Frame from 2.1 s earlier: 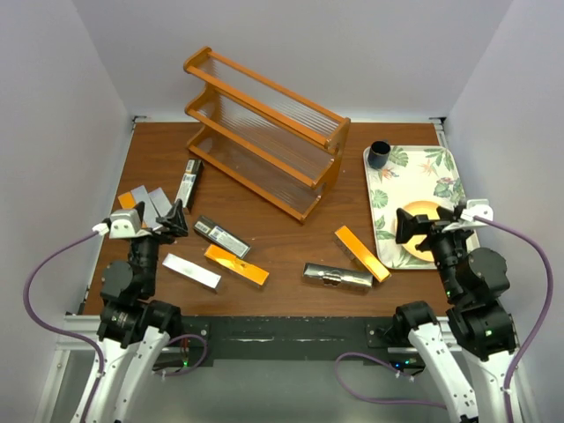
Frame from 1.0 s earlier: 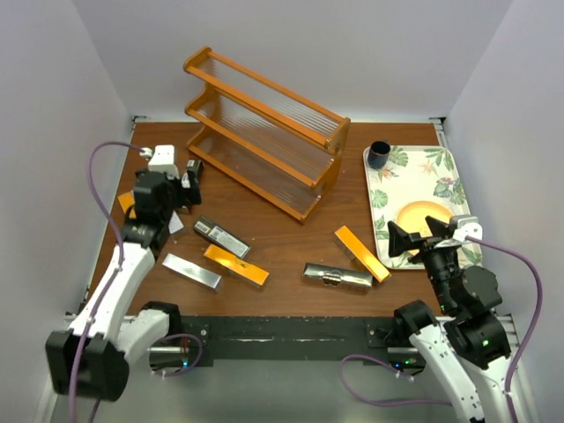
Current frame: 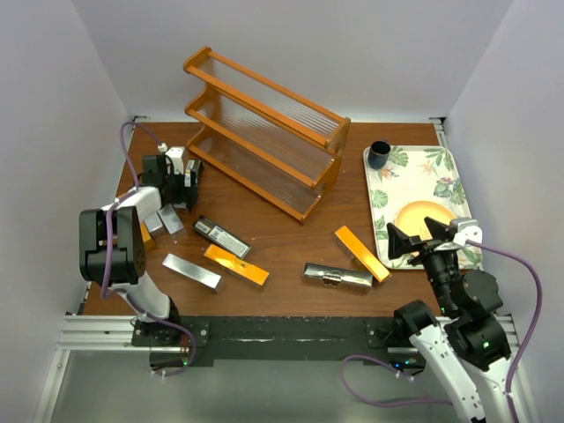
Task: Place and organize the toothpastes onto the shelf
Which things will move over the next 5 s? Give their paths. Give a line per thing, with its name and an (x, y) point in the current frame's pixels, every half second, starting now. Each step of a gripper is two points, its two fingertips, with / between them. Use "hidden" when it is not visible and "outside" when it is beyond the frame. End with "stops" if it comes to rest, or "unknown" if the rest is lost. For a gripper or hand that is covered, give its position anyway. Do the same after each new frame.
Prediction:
black and silver toothpaste box: (188, 186) (188, 186) (192, 178) (200, 166) (211, 149) (215, 141) stops
left gripper: (175, 196)/(196, 199) (177, 201)/(194, 204) (179, 194)/(195, 198) (185, 179)/(201, 184) (195, 158)/(209, 165) (199, 148)/(213, 157) (193, 146)/(210, 153) (187, 144)/(206, 148) (181, 142)/(202, 144) (199, 195)/(221, 193) (203, 230)/(224, 215)

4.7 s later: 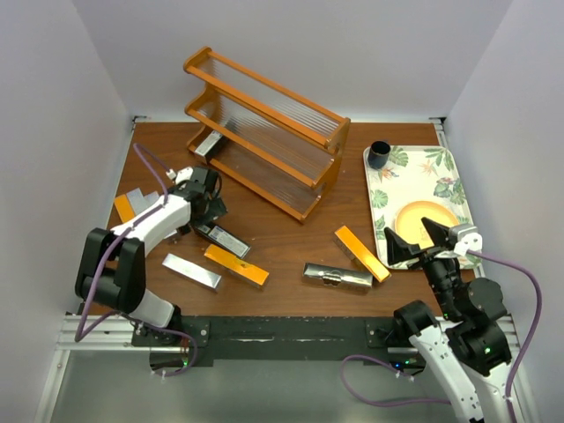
black and silver toothpaste box: (222, 237) (222, 237) (232, 225) (241, 236) (241, 236) (241, 236) hidden hidden (236, 179) (238, 171) (243, 161)
left gripper: (202, 223)/(224, 211) (204, 236)/(225, 218) (214, 204)/(242, 190) (226, 218)/(255, 207) (239, 244)/(265, 233) (243, 255)/(264, 246) (242, 253)/(260, 248) (234, 234)/(253, 233) (226, 199)/(244, 203) (224, 182)/(241, 189) (225, 171)/(241, 179)

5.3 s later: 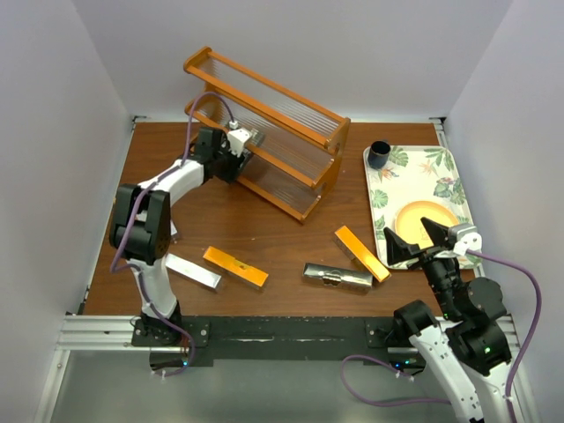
left gripper: (227, 166)/(242, 174) (228, 165)/(243, 173) (227, 161)/(245, 169) (225, 155)/(248, 164) (205, 156)/(233, 166) (190, 190)/(224, 199) (191, 193)/(225, 202) (193, 193)/(227, 203) (193, 193)/(228, 203) (194, 193)/(228, 204) (204, 195)/(235, 209)
right gripper: (385, 228)/(422, 218) (385, 228)/(422, 217) (384, 227)/(421, 217) (383, 227)/(420, 217) (368, 230)/(401, 216) (336, 238)/(358, 218) (322, 261)/(329, 231) (310, 277)/(311, 249) (310, 283)/(316, 262) (310, 282)/(318, 266) (306, 271)/(316, 258)

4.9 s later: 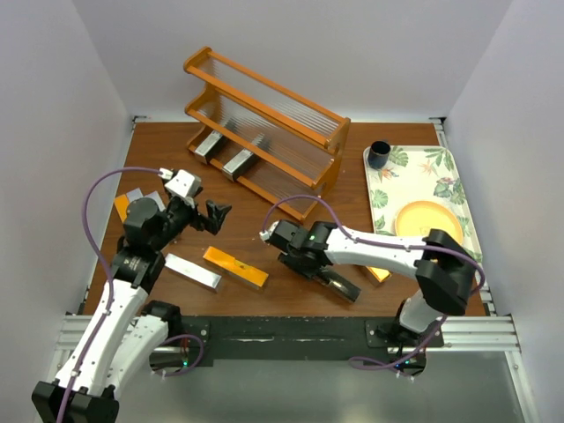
black and silver toothpaste box: (330, 279) (318, 261) (308, 253) (300, 249) (297, 248) (296, 246) (288, 237) (265, 218) (261, 211) (265, 209) (269, 207)
left gripper: (199, 194)/(232, 206) (220, 197)/(246, 216) (241, 195)/(266, 221) (250, 193)/(272, 224) (264, 203)/(270, 237) (269, 214)/(268, 242) (265, 215)/(266, 239) (252, 208)/(263, 221) (251, 208)/(262, 219) (254, 207)/(264, 219) (257, 208)/(267, 219)
right gripper: (307, 275)/(316, 261) (302, 259)/(315, 248) (299, 259)/(311, 246) (297, 261)/(309, 247) (298, 262)/(309, 247) (297, 265)/(310, 247) (298, 274)/(315, 246) (317, 265)/(332, 241) (330, 266)/(342, 242) stops

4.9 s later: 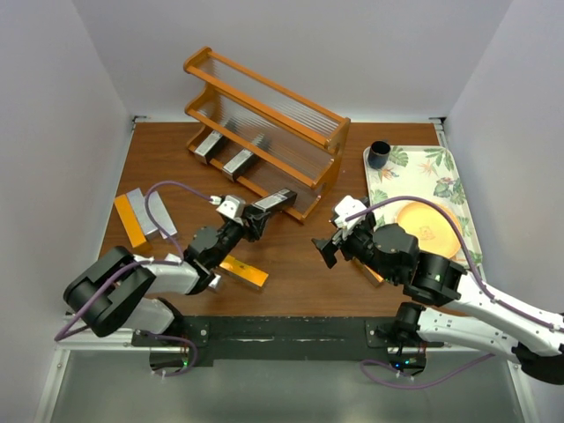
black and silver toothpaste box: (268, 207) (280, 205) (288, 204) (290, 203) (292, 202) (291, 201) (287, 195) (279, 182) (283, 183) stops
left gripper: (256, 207)/(266, 219) (264, 213)/(276, 222) (270, 214)/(283, 220) (269, 210)/(287, 214) (274, 215)/(292, 219) (275, 214)/(292, 219) (272, 208)/(288, 213) (263, 193)/(278, 200) (266, 193)/(280, 200) (268, 191)/(282, 199) (266, 187)/(286, 194)

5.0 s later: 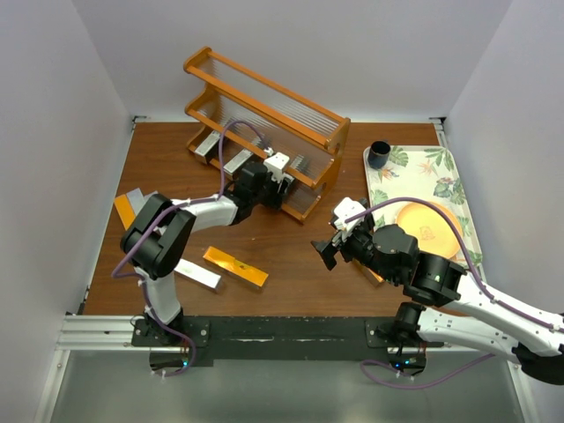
orange toothpaste box: (236, 266) (236, 266) (236, 266) (236, 266) (236, 266) (243, 264) (251, 260) (251, 260) (251, 260) (252, 255) (255, 241)
left gripper: (266, 187)/(286, 194) (263, 181)/(286, 188) (233, 166)/(256, 169) (199, 194)/(226, 195) (200, 235)/(224, 229) (220, 244)/(242, 237) (251, 209)/(279, 206) (245, 229)/(270, 227) (242, 276)/(268, 276) (244, 279)/(263, 280) (241, 267)/(261, 271)
right gripper: (330, 269)/(342, 244) (330, 269)/(342, 244) (330, 269)/(342, 244) (325, 273)/(337, 247) (325, 276)/(336, 249) (326, 277)/(338, 251) stops

